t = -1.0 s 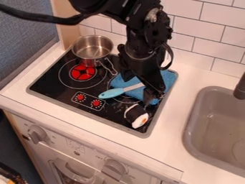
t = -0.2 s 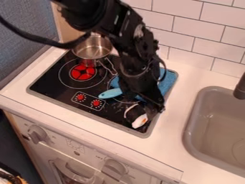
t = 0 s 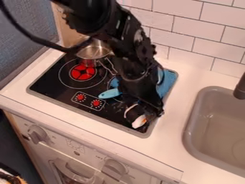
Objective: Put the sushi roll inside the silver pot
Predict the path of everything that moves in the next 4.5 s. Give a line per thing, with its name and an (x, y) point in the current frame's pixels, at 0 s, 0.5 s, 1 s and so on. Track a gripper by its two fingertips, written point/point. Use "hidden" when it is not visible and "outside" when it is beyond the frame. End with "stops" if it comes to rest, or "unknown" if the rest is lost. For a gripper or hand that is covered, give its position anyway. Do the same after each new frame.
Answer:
sushi roll: (136, 116) (136, 116) (139, 117) (133, 111) (124, 91) (107, 55) (88, 48) (93, 49) (95, 51) (100, 53)
silver pot: (93, 52) (93, 52) (93, 52) (93, 52) (93, 52) (93, 52) (93, 52) (93, 52) (94, 52) (99, 53)
black robot gripper: (129, 106)/(148, 123) (130, 108)/(149, 126) (134, 109)/(149, 124) (129, 104)/(145, 118) (120, 84)/(136, 97) (103, 49)/(118, 61) (85, 42)/(98, 53) (89, 43)/(103, 53) (88, 46)/(106, 55) (93, 42)/(110, 49)

